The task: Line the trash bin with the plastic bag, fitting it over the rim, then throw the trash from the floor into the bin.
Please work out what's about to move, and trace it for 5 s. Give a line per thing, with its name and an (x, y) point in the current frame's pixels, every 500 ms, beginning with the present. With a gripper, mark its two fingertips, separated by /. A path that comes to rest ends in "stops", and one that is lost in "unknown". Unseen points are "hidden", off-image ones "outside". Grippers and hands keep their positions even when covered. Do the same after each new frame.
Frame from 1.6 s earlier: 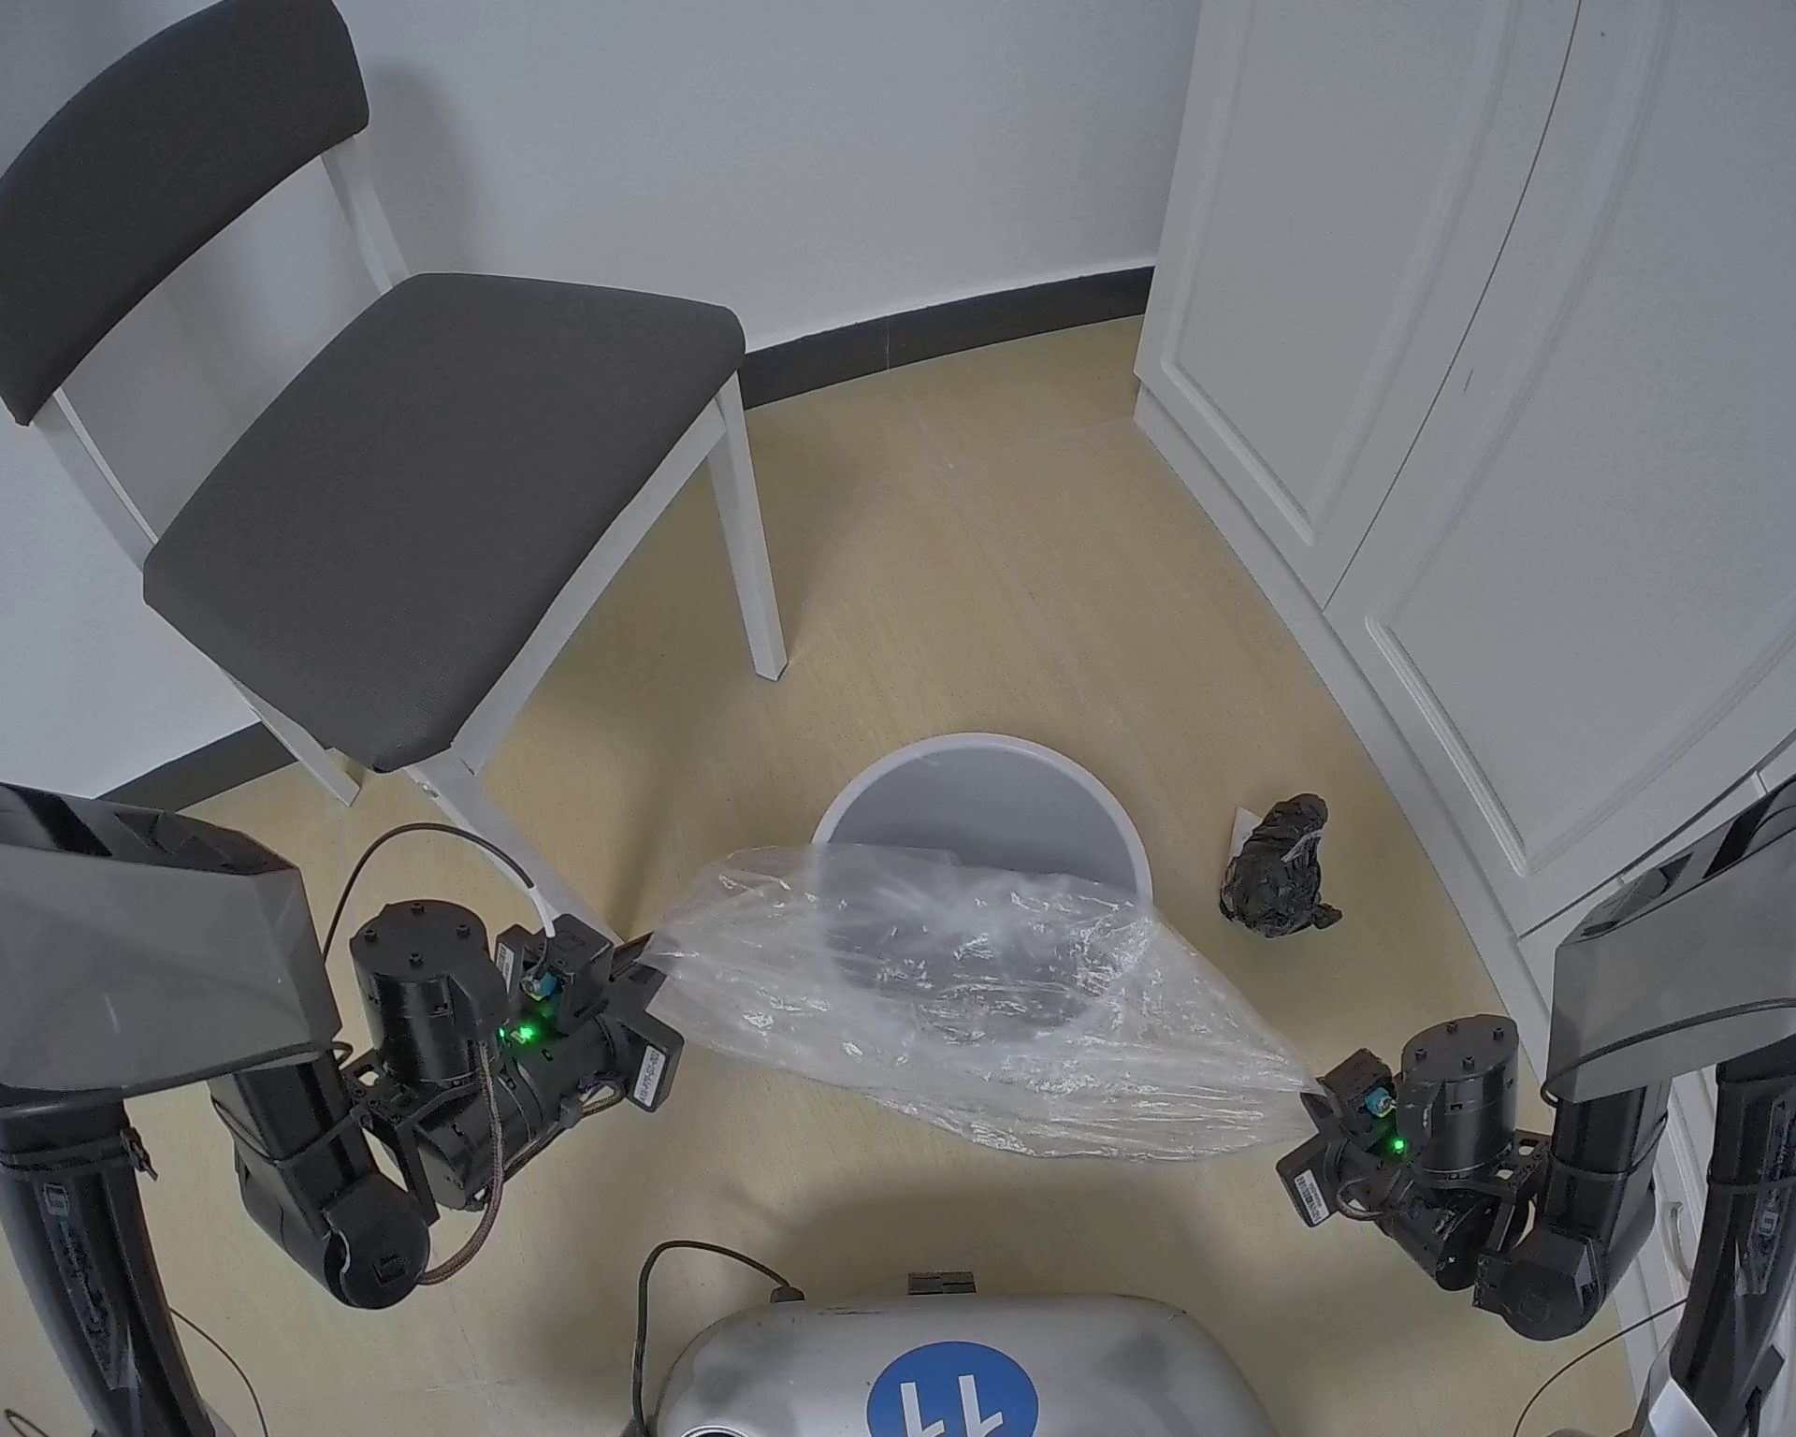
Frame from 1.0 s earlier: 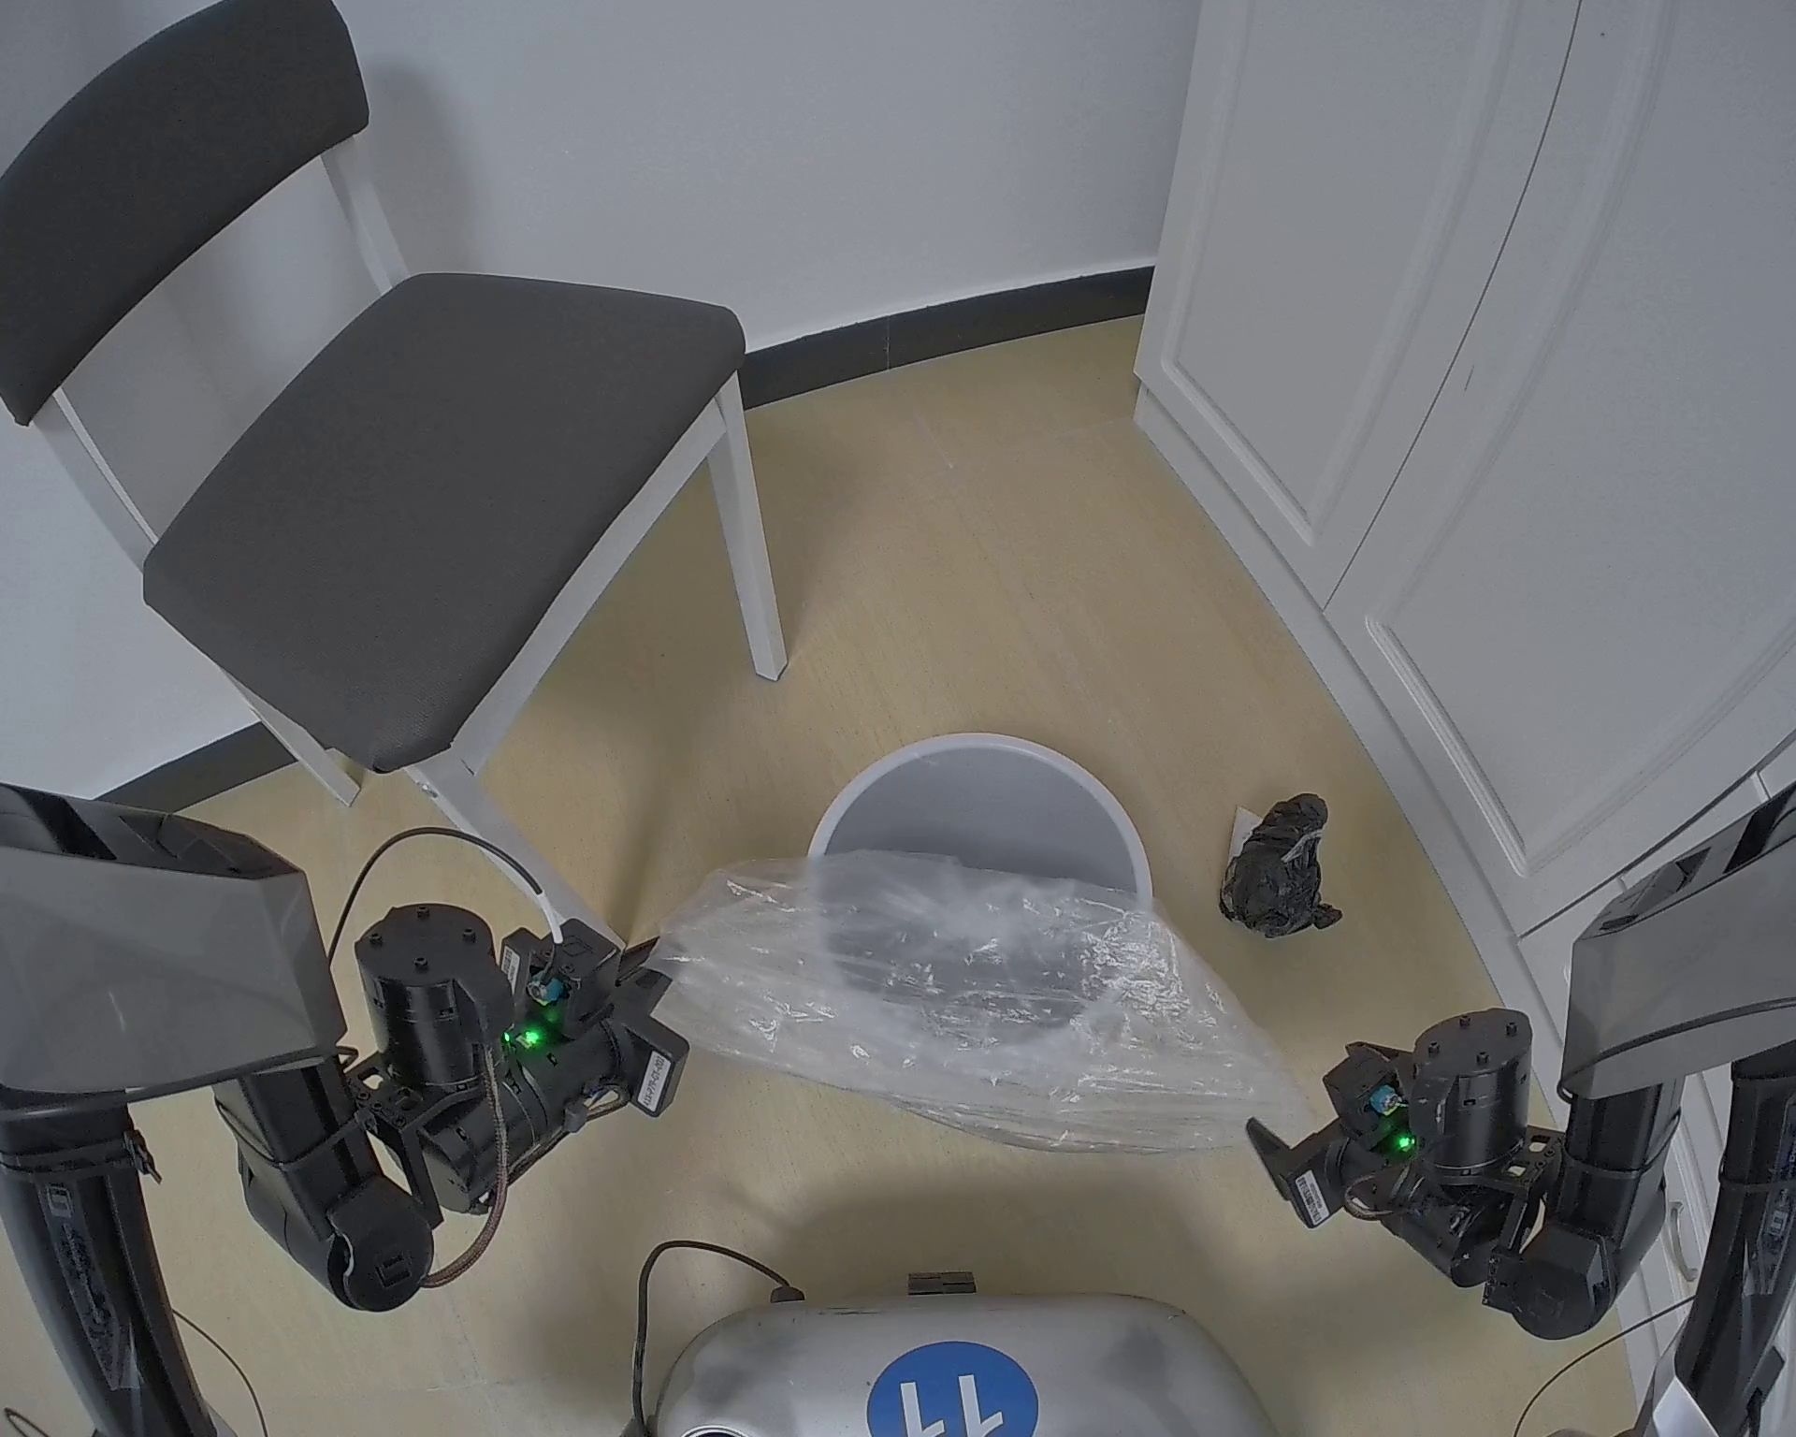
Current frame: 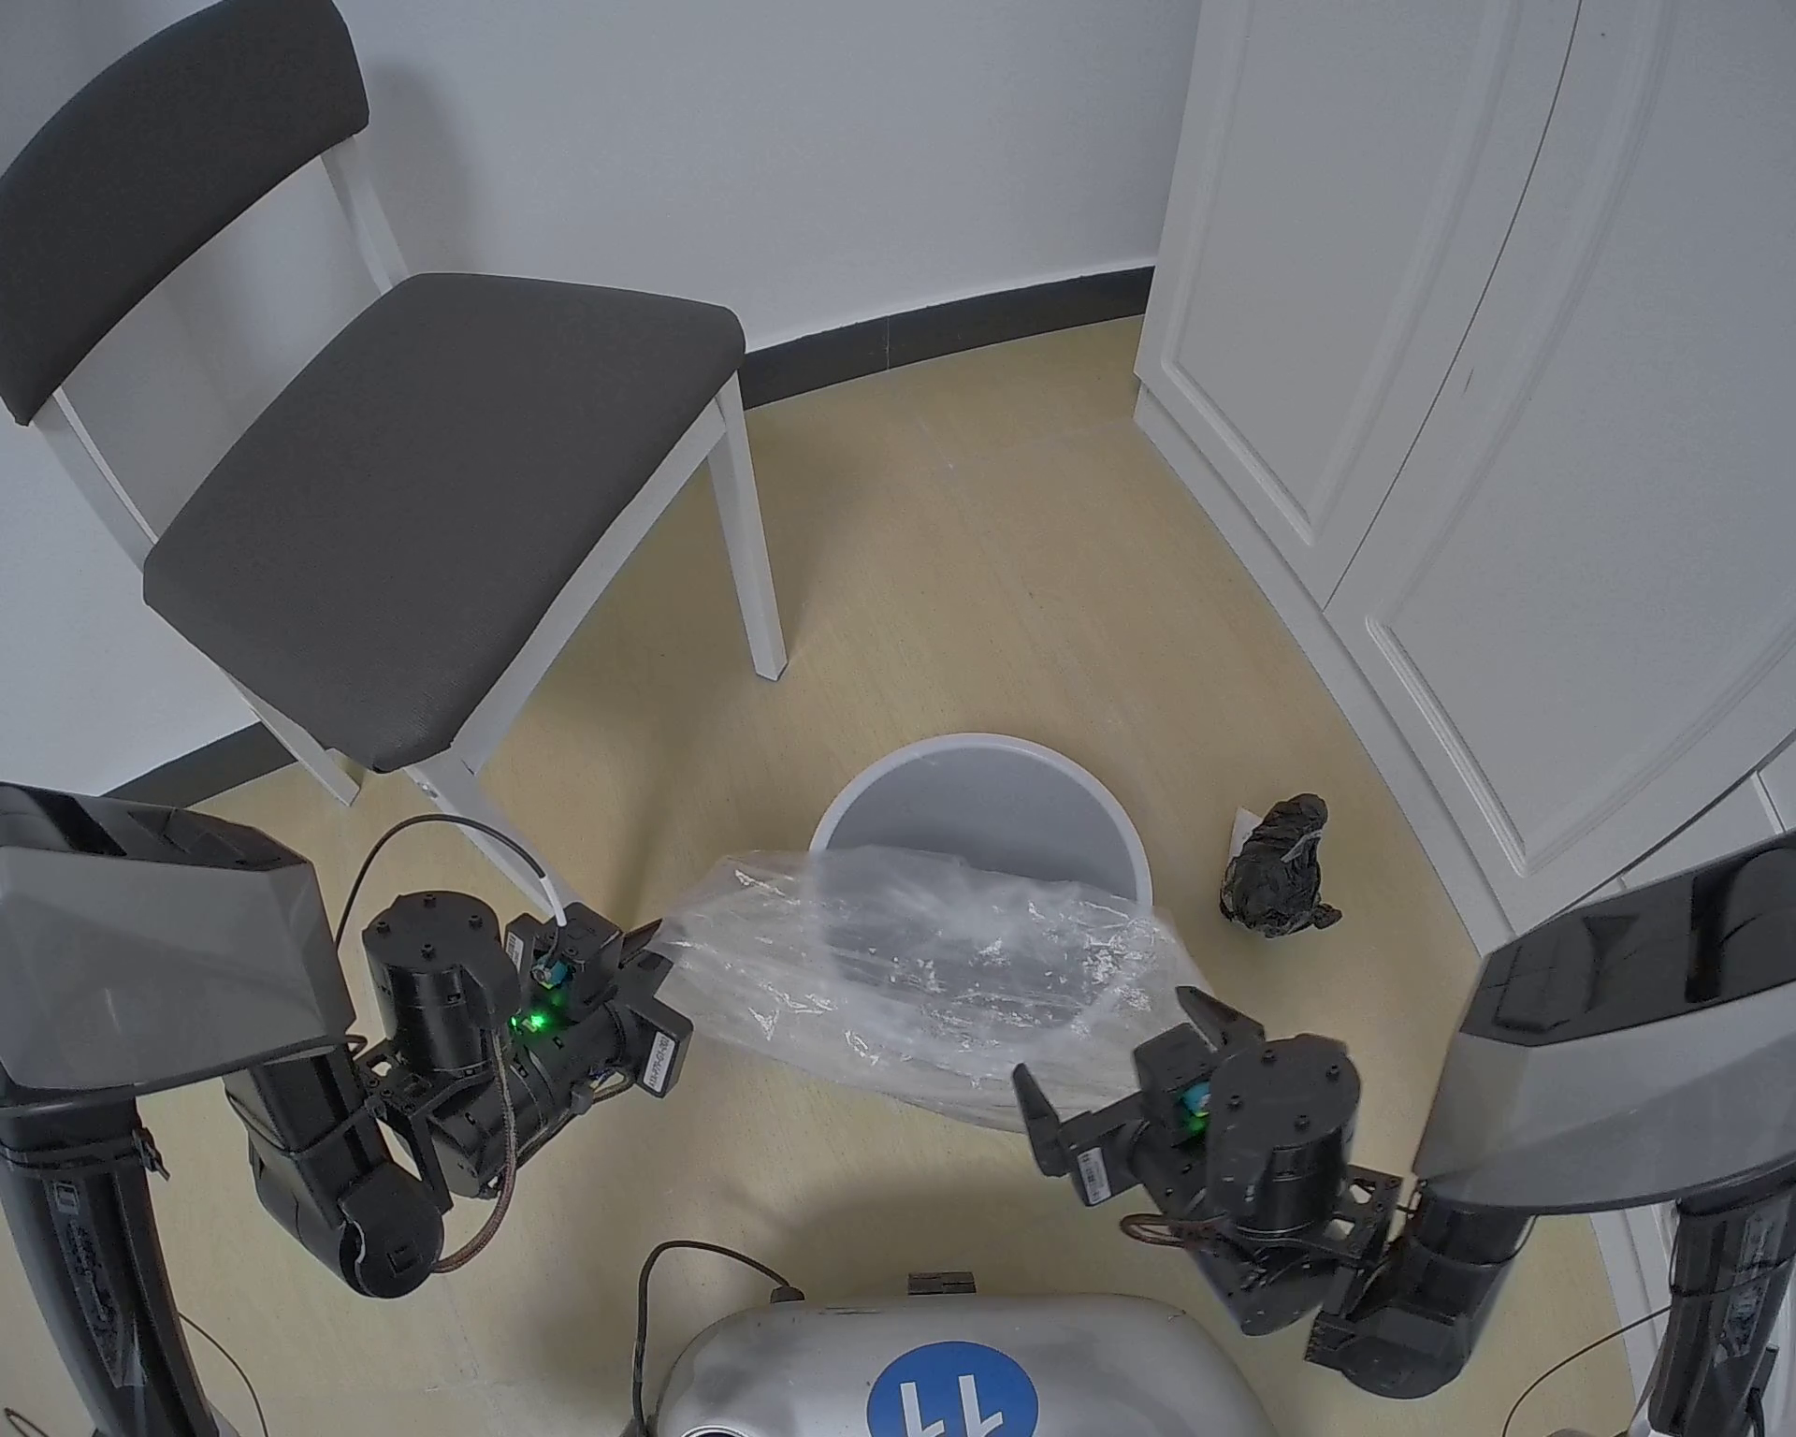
clear plastic bag: (940, 991) (928, 982) (920, 977) (920, 977) (920, 977) (920, 977) (919, 978) (939, 978) (965, 964) (981, 936) (999, 912)
robot's left gripper: (671, 934)/(679, 939) (656, 899)/(664, 903) (595, 864)/(730, 938) (597, 868)/(732, 941) (597, 868)/(731, 941) (597, 869)/(731, 942) (597, 871)/(731, 945) (601, 873)/(735, 947) (633, 904)/(768, 983) (652, 925)/(786, 1008) (658, 927)/(793, 1011)
robot's right gripper: (1029, 1071)/(1180, 997) (932, 1045)/(1081, 948) (951, 1072)/(1084, 965) (964, 1063)/(1089, 962) (931, 1092)/(1049, 994) (930, 1091)/(1047, 999) (990, 1045)/(997, 1039) (1013, 964)/(1019, 959) (1058, 856)/(1065, 852) (1090, 767)/(1096, 765) (1113, 709)/(1120, 708)

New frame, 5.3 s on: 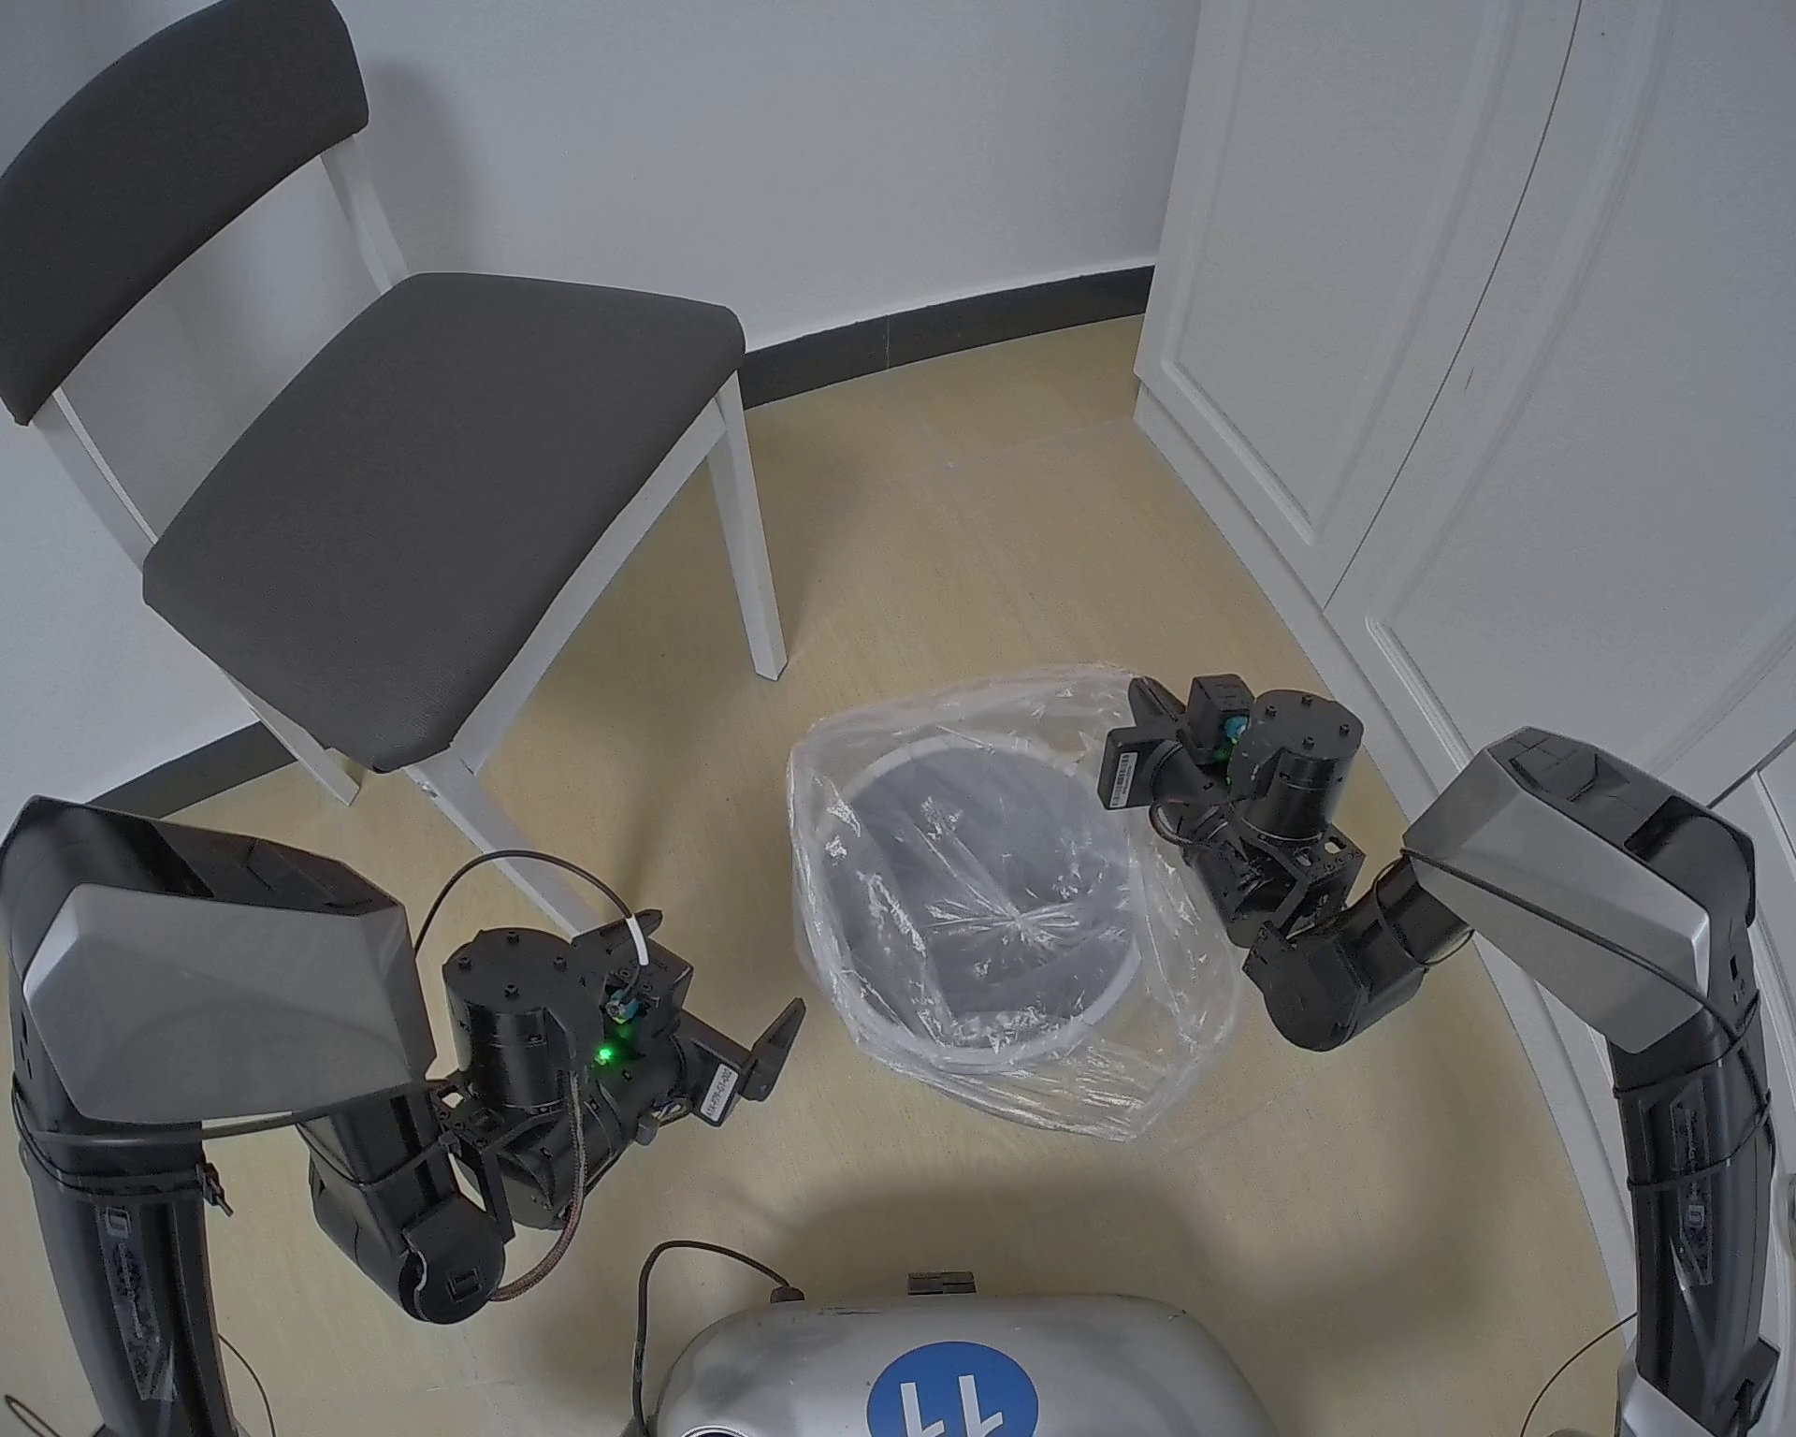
robot's left gripper: (659, 926)/(794, 1009) (661, 927)/(797, 1011) (674, 929)/(810, 1014) (697, 890)/(846, 947) (720, 858)/(871, 893) (710, 820)/(860, 839) (688, 791)/(836, 794) (687, 792)/(834, 793) (671, 784)/(816, 783) (629, 768)/(769, 764) (636, 764)/(775, 759)
robot's right gripper: (1136, 688)/(1142, 687) (1147, 674)/(1153, 674) (1084, 711)/(1210, 703) (1148, 849)/(1274, 799) (1196, 866)/(1313, 813) (1222, 805)/(1340, 768) (1147, 788)/(1279, 755) (1116, 877)/(1243, 832) (1156, 847)/(1278, 809) (1193, 794)/(1313, 767) (1189, 768)/(1306, 753)

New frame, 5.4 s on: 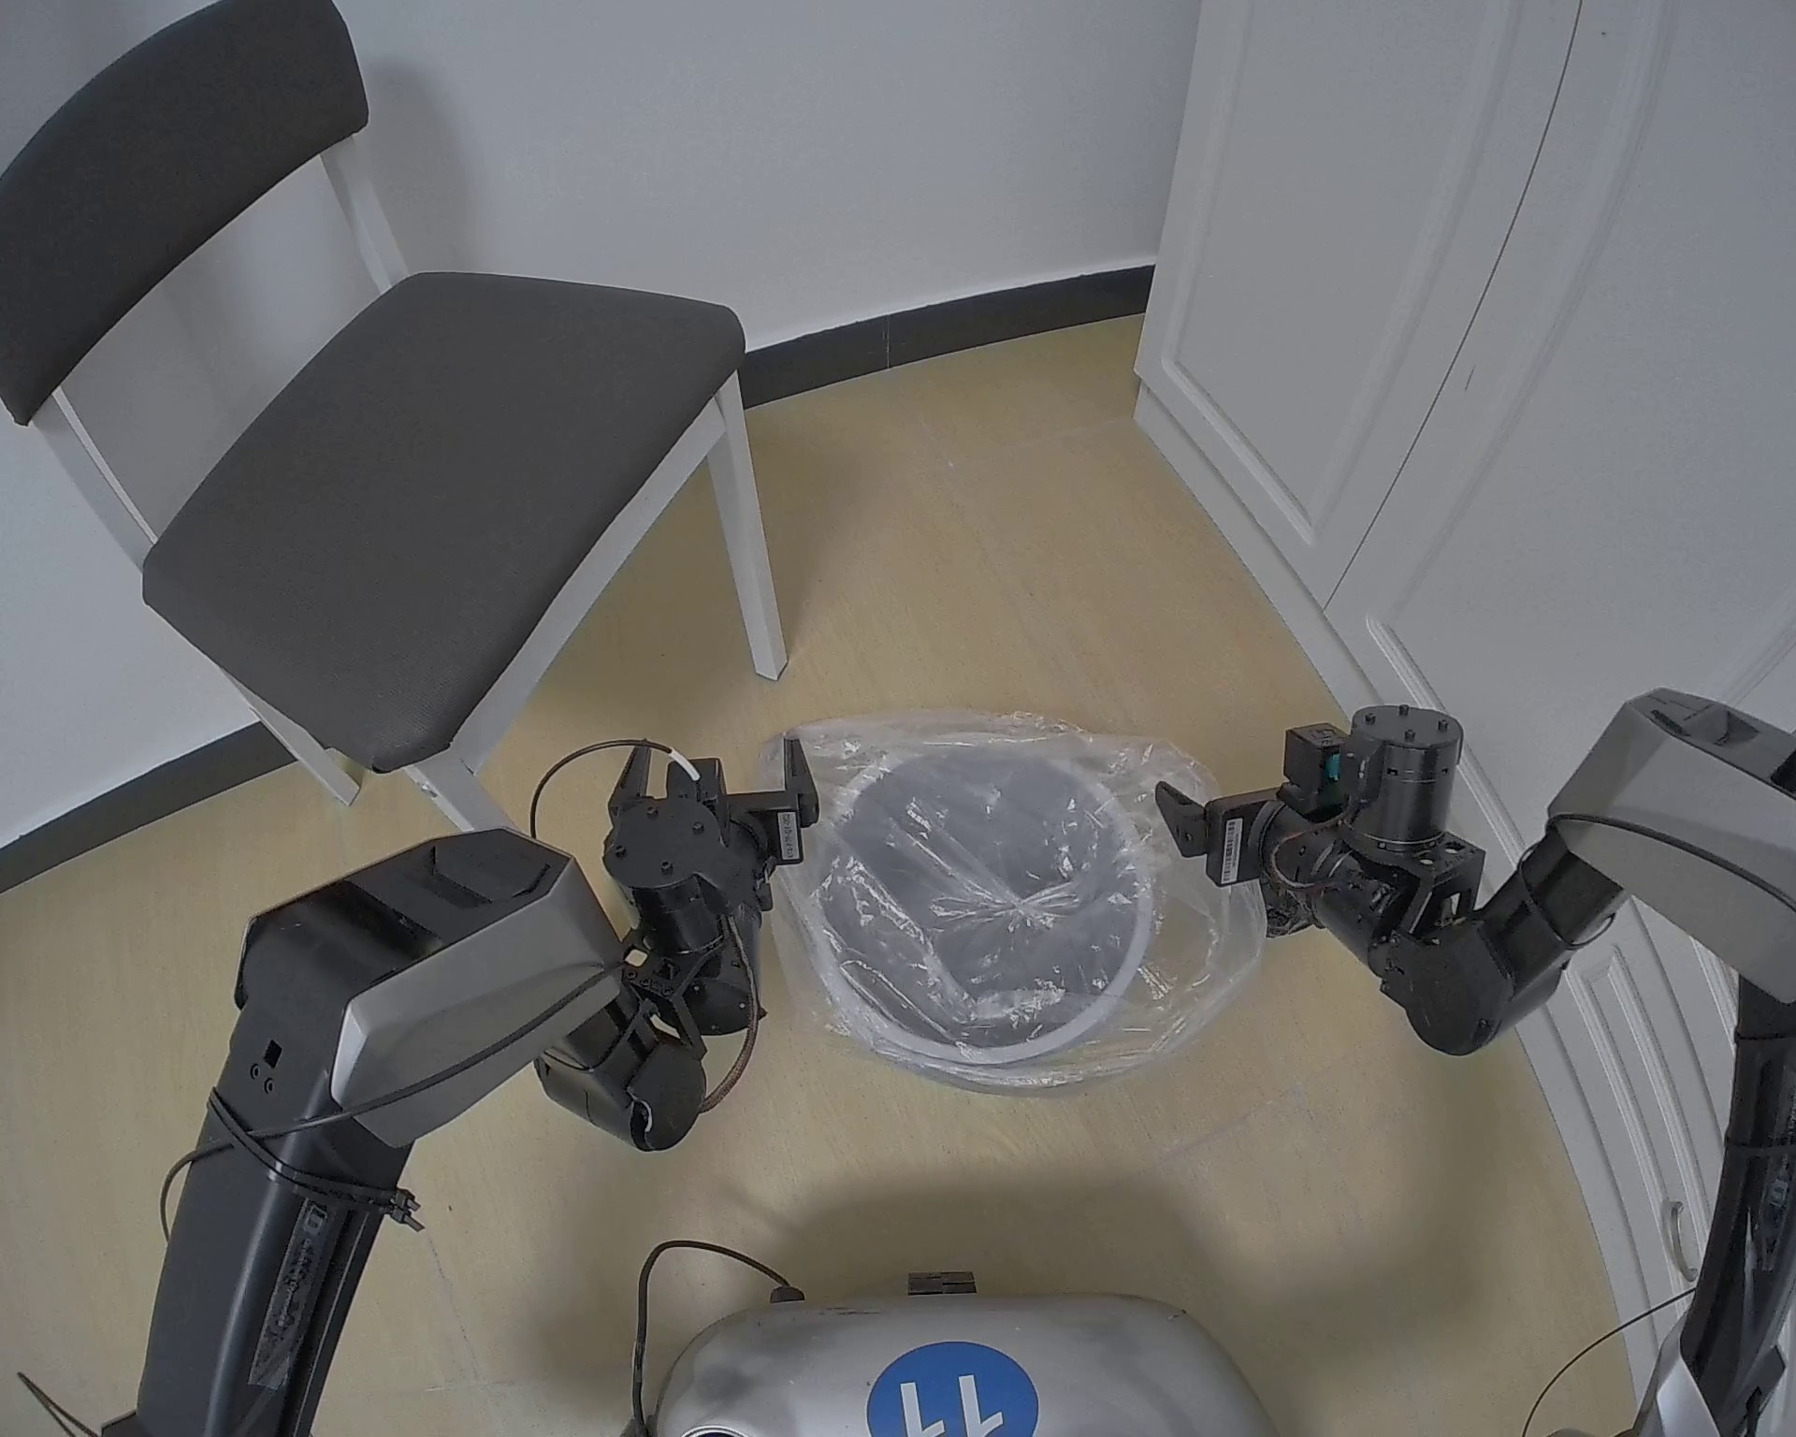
clear plastic bag: (1010, 898) (1006, 901) (1002, 904) (997, 908) (993, 913) (986, 910) (979, 900) (974, 904) (969, 918) stops
robot's left gripper: (649, 756)/(785, 746) (631, 763)/(763, 751) (622, 775)/(754, 766) (623, 775)/(755, 766) (623, 771)/(755, 761) (632, 750)/(764, 737) (641, 730)/(772, 712) (636, 739)/(763, 720) (618, 791)/(751, 788) (606, 781)/(748, 788) (607, 781)/(752, 790)
robot's right gripper: (1166, 788)/(1287, 765) (1185, 694)/(1305, 697) (1186, 749)/(1295, 769) (1164, 832)/(1272, 838) (1162, 844)/(1267, 851) (1154, 821)/(1257, 840) (1148, 775)/(1243, 816) (1127, 797)/(1217, 841) (1158, 781)/(1252, 820) (1129, 762)/(1237, 783) (1044, 815)/(1161, 819)

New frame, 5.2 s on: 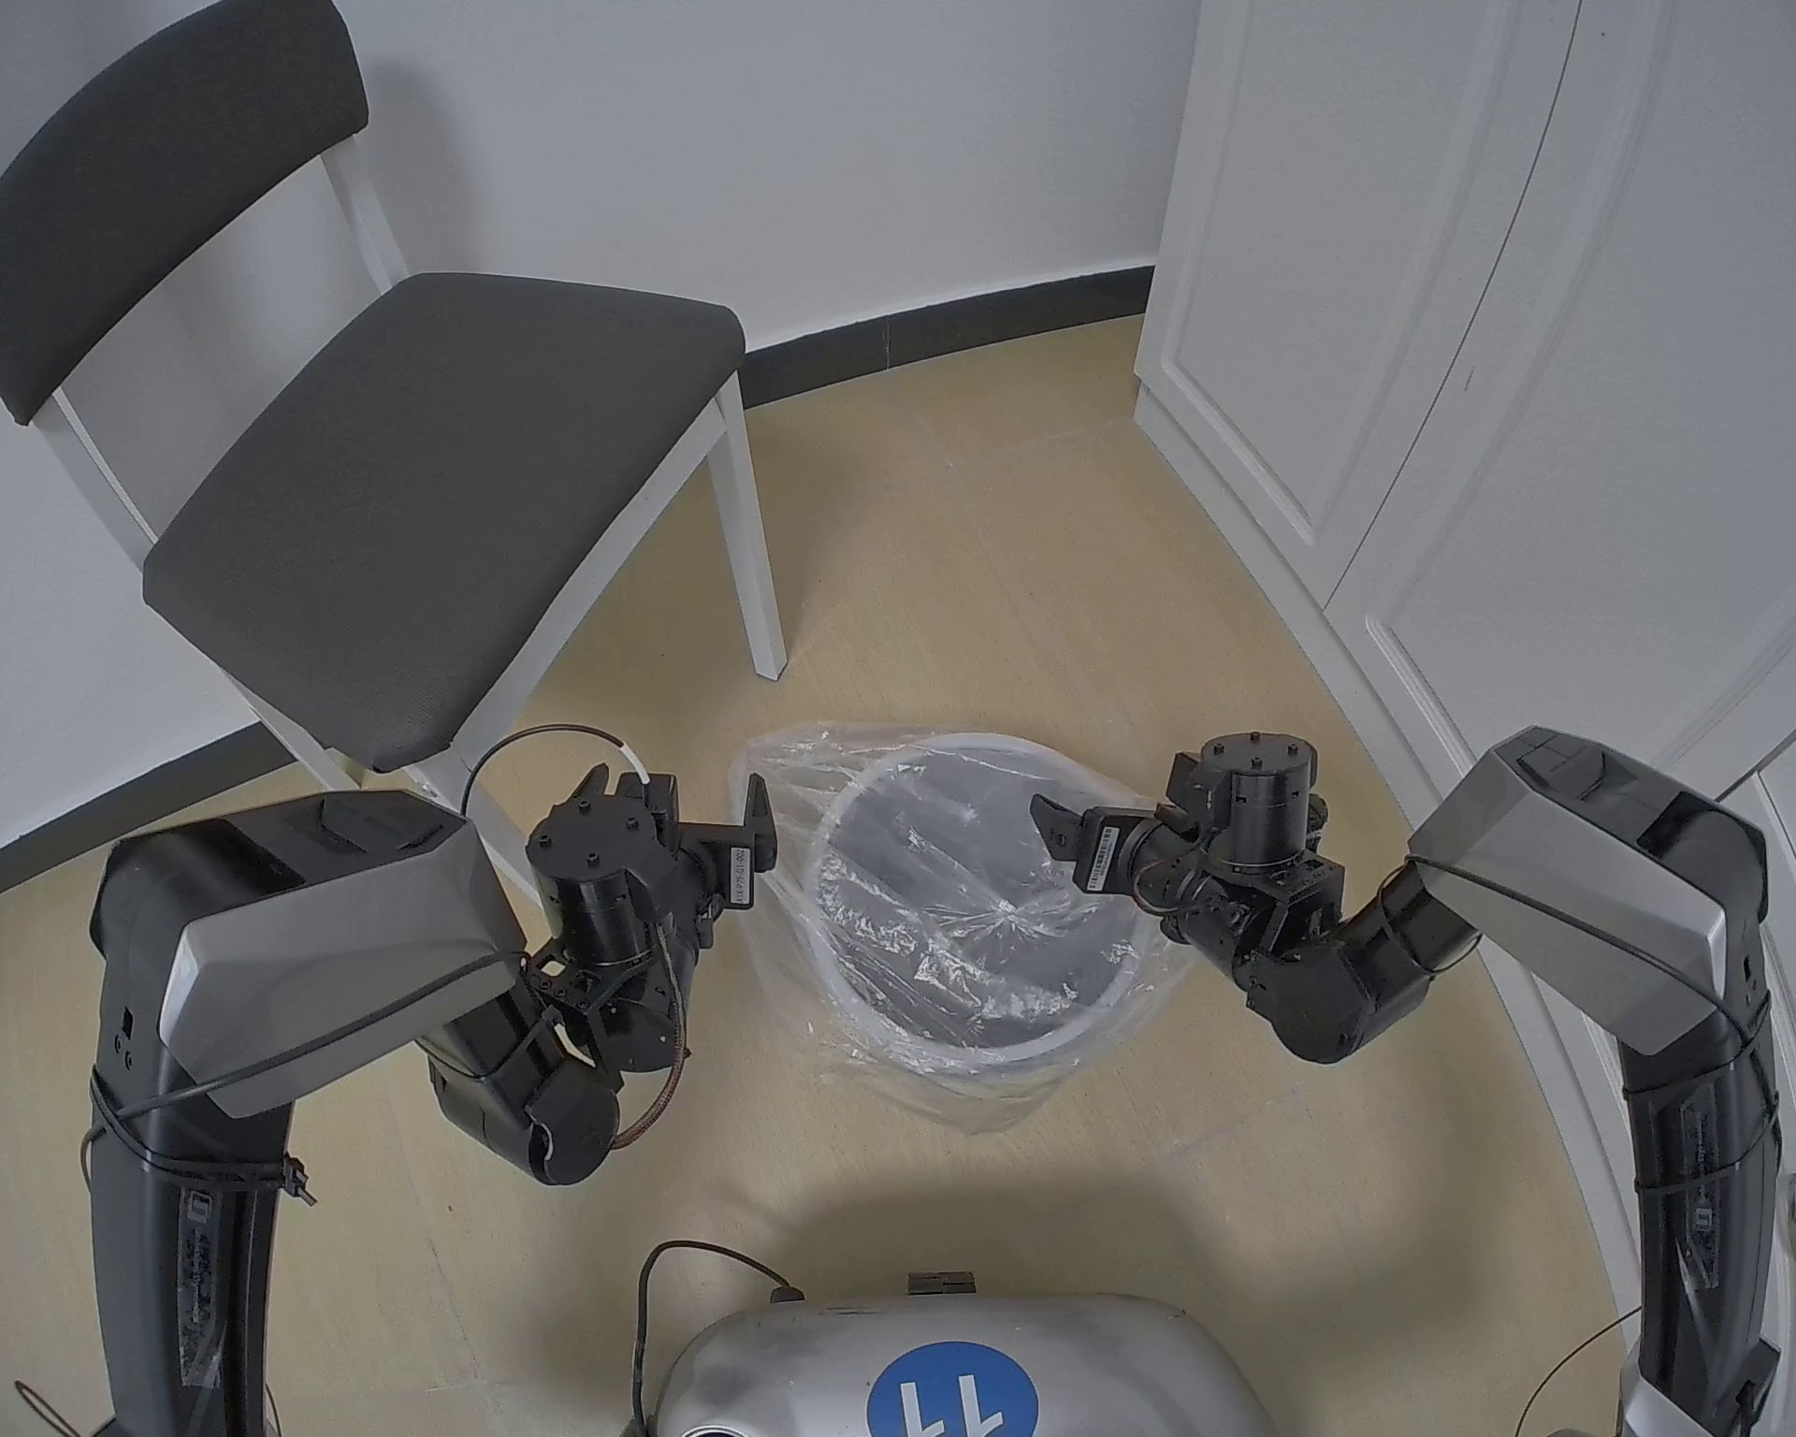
robot's left gripper: (607, 780)/(752, 789) (625, 789)/(771, 799) (637, 806)/(779, 817) (620, 810)/(758, 821) (621, 875)/(750, 895) (644, 932)/(769, 955) (627, 923)/(762, 971) (696, 884)/(845, 947) (801, 810)/(947, 873) (830, 825)/(960, 891) (858, 797)/(963, 882)
robot's right gripper: (1042, 802)/(1159, 811) (1036, 760)/(1152, 781) (1043, 731)/(1155, 759) (1054, 692)/(1160, 733) (1026, 778)/(1161, 778) (1030, 850)/(1170, 824) (1020, 925)/(1155, 884) (1135, 914)/(1266, 846) (1416, 752)/(1534, 703) (1587, 752)/(1697, 725) (1655, 742)/(1761, 713)

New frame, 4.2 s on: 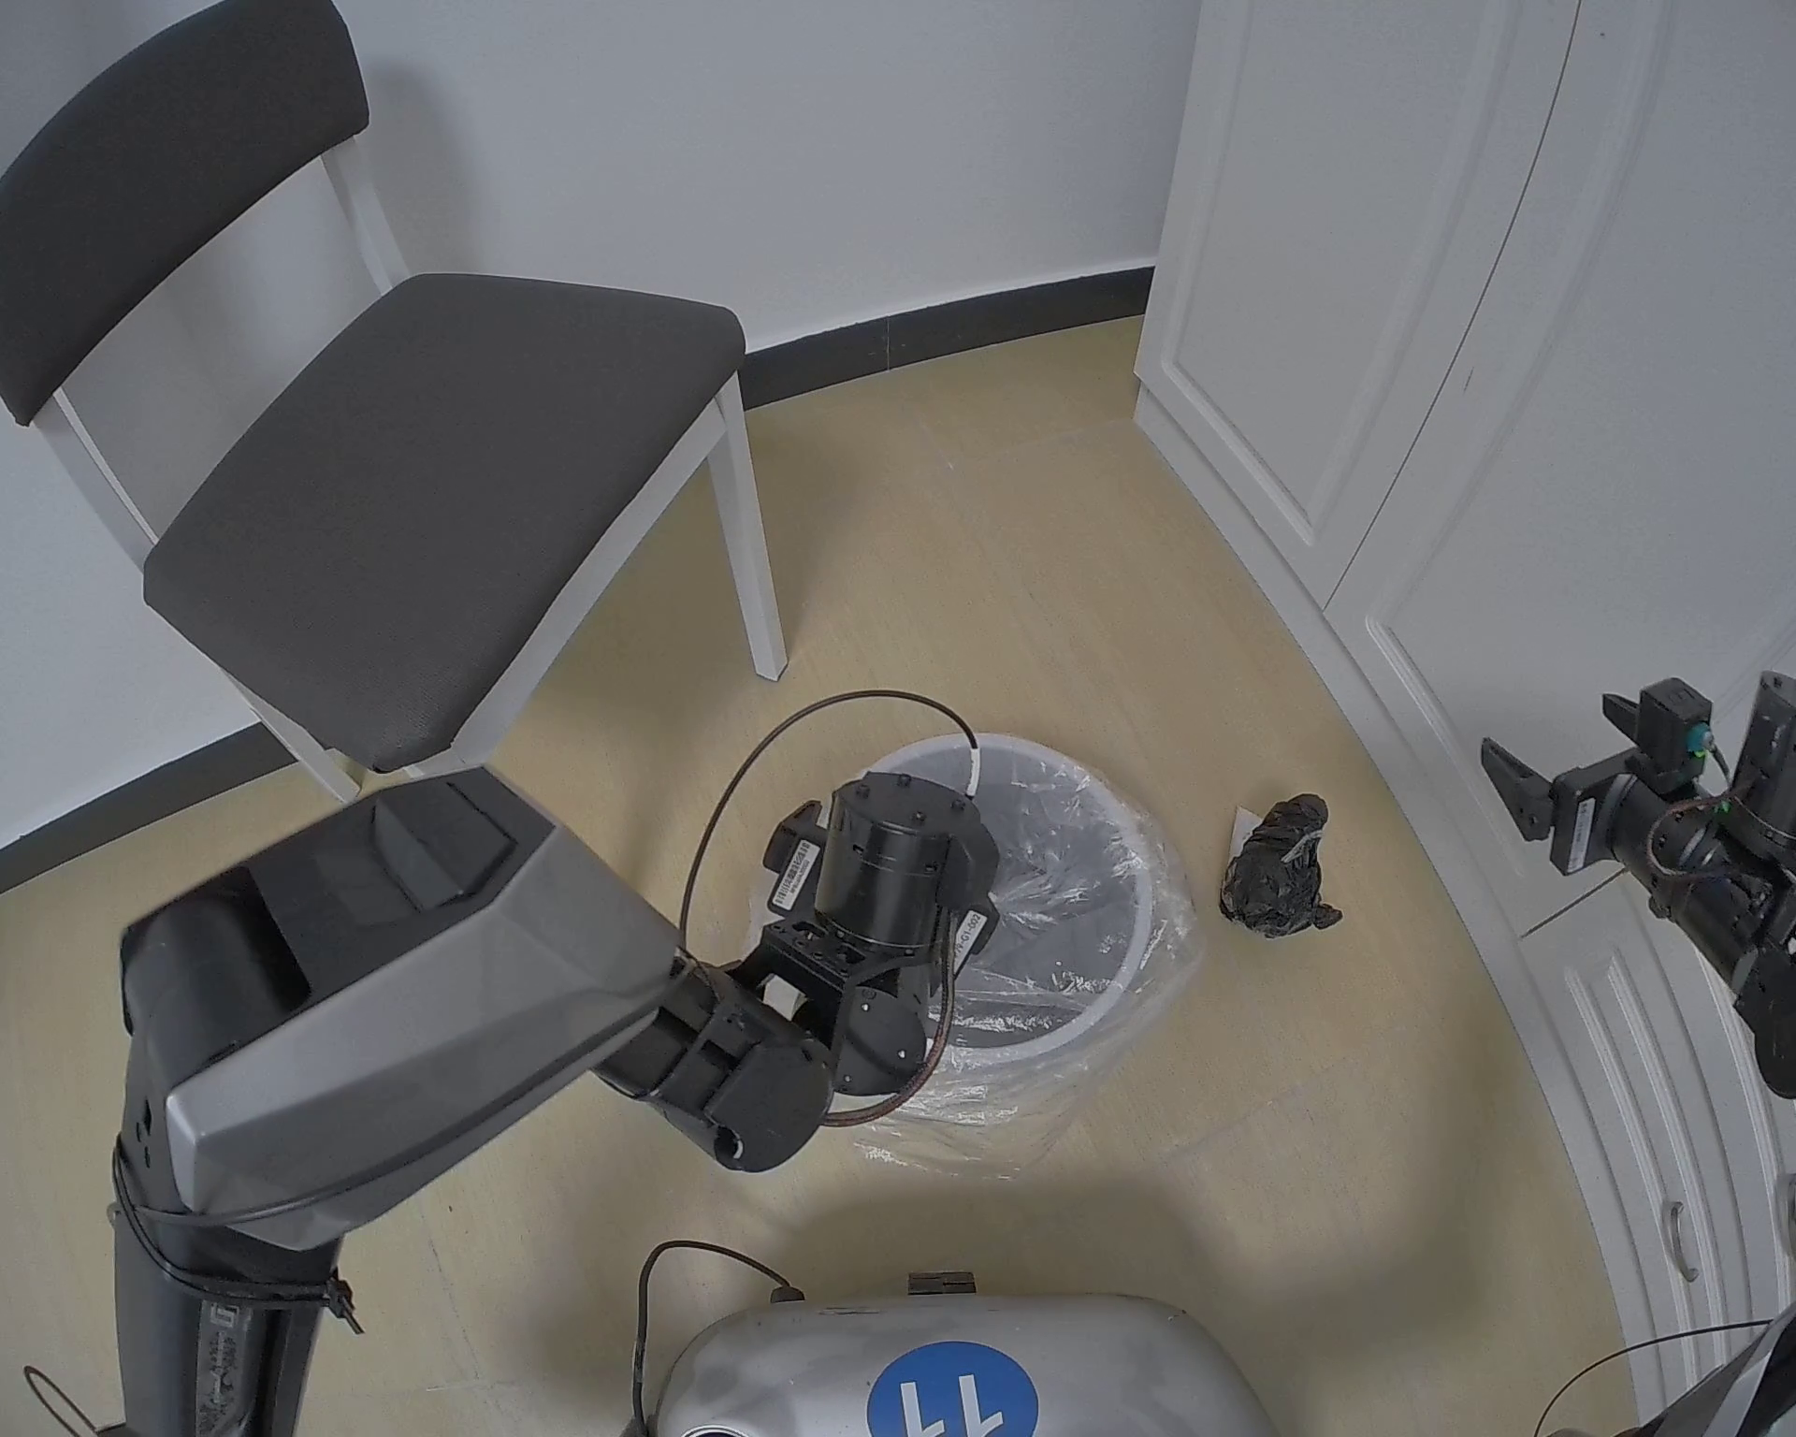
robot's left gripper: (818, 819)/(958, 880) (835, 823)/(956, 894) (876, 781)/(976, 865) (886, 796)/(982, 870) (867, 859)/(957, 941) (873, 862)/(973, 944) (836, 855)/(957, 934) (792, 1011)/(923, 1106) (796, 1031)/(916, 1110) (739, 992)/(849, 1060) (723, 962)/(836, 1023)
robot's right gripper: (1494, 748)/(1609, 706) (1625, 736)/(1733, 711) (1671, 741)/(1775, 708) (1692, 724)/(1794, 692) (1691, 730)/(1792, 694) (1689, 736)/(1790, 698) (1660, 755)/(1762, 712) (1633, 775)/(1736, 728) (1617, 787)/(1722, 740) (1584, 812)/(1689, 765) (1533, 857)/(1636, 806)

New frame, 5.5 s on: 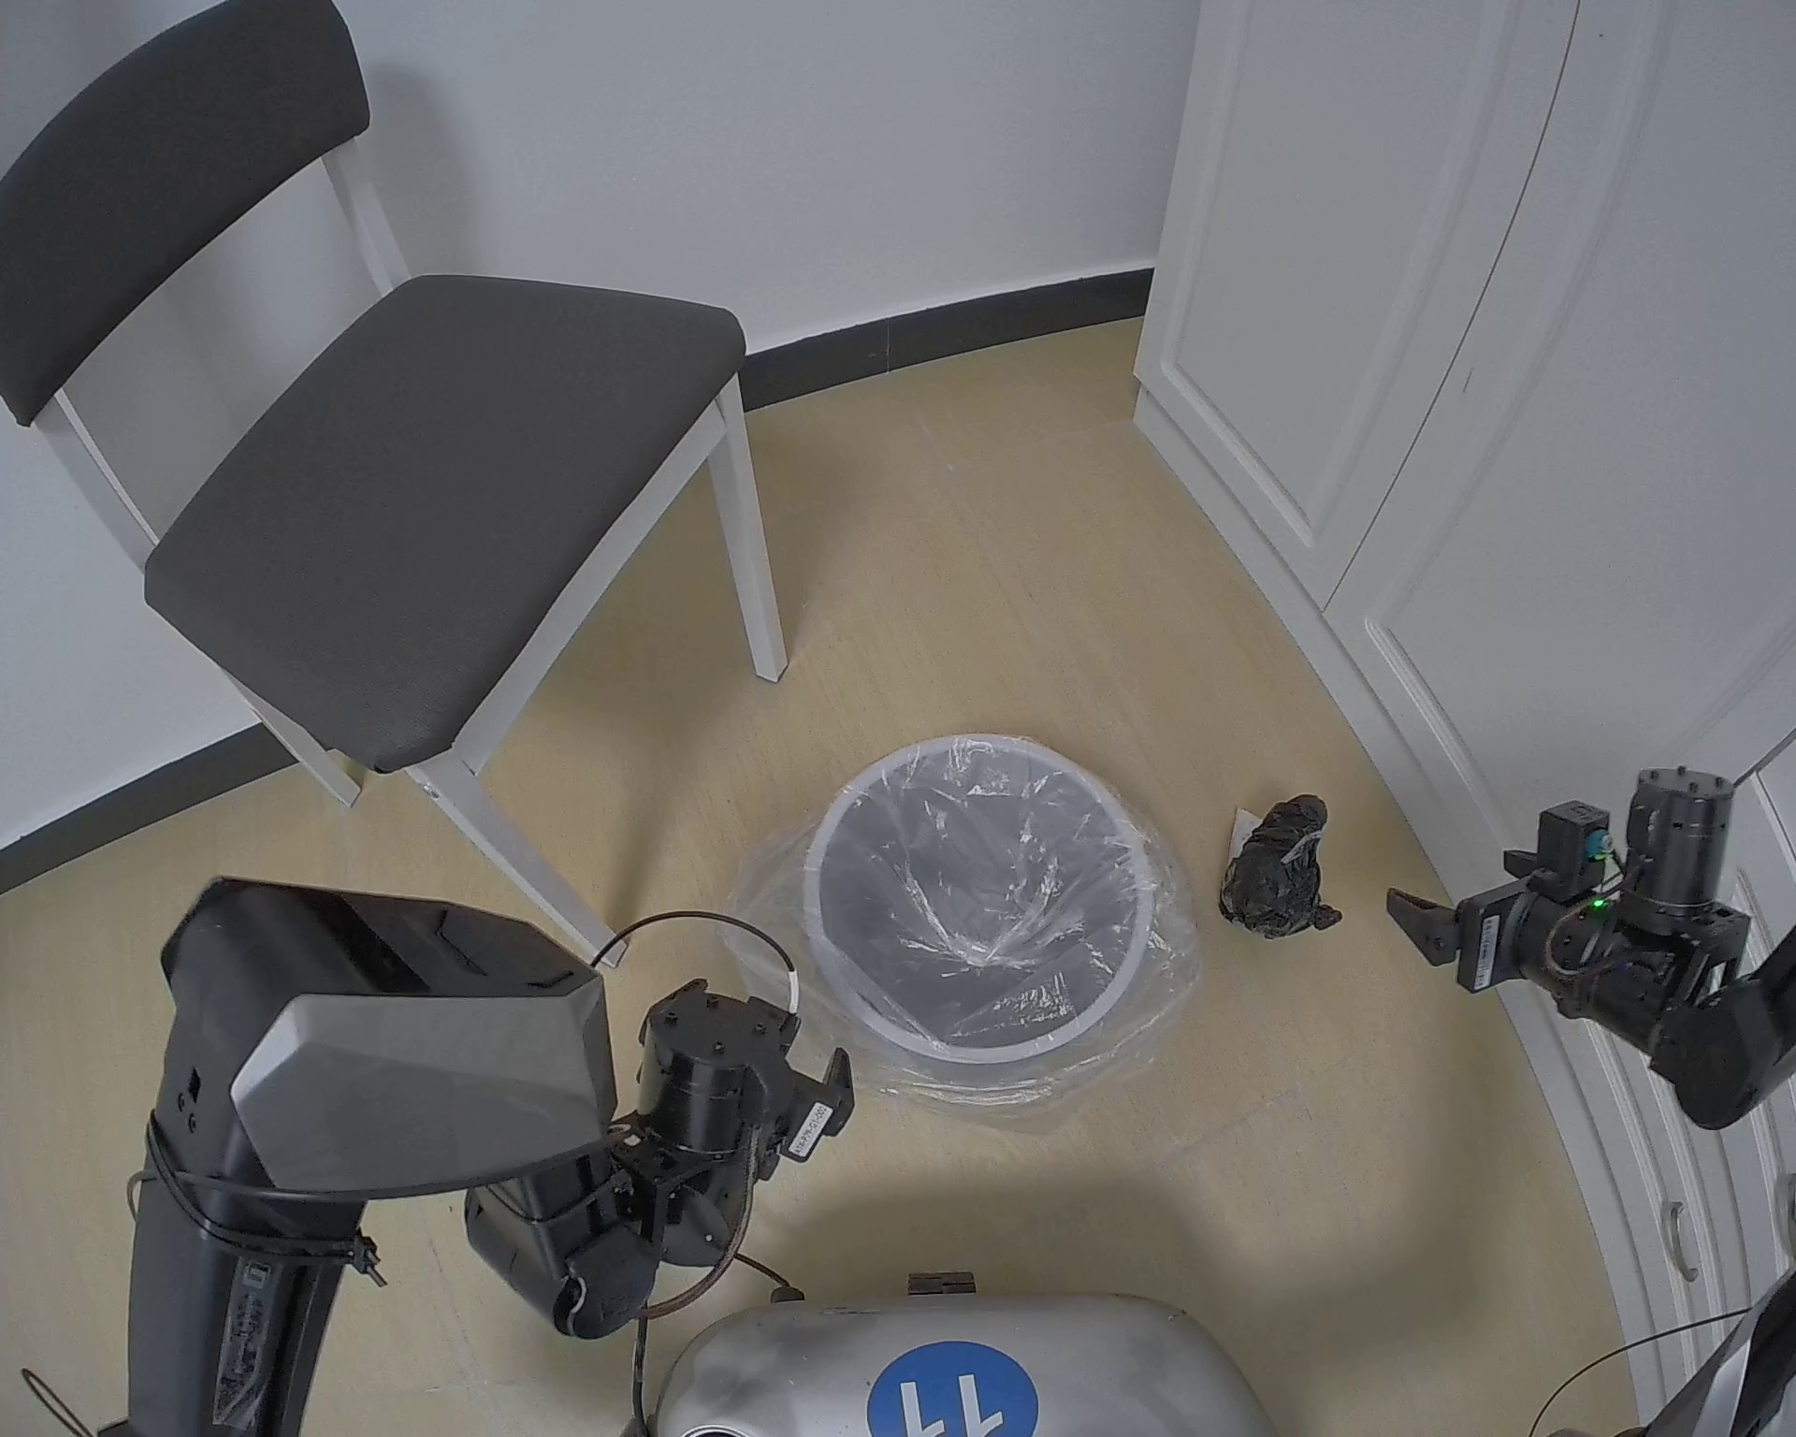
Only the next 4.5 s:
robot's left gripper: (701, 994)/(833, 1058) (662, 946)/(817, 994) (606, 837)/(783, 871) (601, 824)/(783, 858) (603, 829)/(784, 863) (607, 840)/(787, 875) (604, 842)/(784, 877) (589, 816)/(771, 847) (597, 863)/(767, 896) (589, 905)/(723, 949)
robot's right gripper: (1394, 896)/(1504, 860) (1244, 928)/(1356, 890) (1164, 913)/(1273, 901) (1126, 954)/(1229, 952) (1165, 954)/(1273, 932) (1223, 908)/(1334, 878) (1208, 977)/(1313, 951) (1145, 902)/(1242, 921) (1119, 919)/(1213, 943) (1154, 897)/(1238, 930)

